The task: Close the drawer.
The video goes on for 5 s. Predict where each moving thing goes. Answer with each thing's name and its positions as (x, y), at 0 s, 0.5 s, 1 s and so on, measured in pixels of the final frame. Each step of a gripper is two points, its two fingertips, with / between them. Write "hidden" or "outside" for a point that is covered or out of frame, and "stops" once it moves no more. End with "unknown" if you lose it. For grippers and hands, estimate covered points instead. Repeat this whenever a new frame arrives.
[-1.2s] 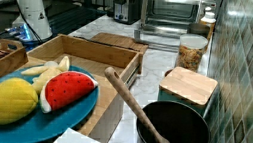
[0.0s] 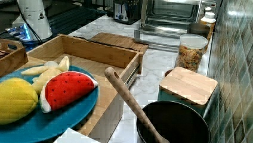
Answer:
wooden drawer: (87, 62) (87, 62) (87, 62) (87, 62) (87, 62) (87, 63) (86, 63) (80, 69) (69, 79) (58, 90) (55, 92)
black robot gripper: outside outside (117, 31)/(119, 32) (115, 39)/(117, 39) (113, 47)/(115, 47) (107, 49)/(109, 49) (108, 48)/(110, 48) (103, 53)/(105, 53) (93, 62)/(95, 63) (83, 72)/(85, 72) (80, 73)/(82, 73)

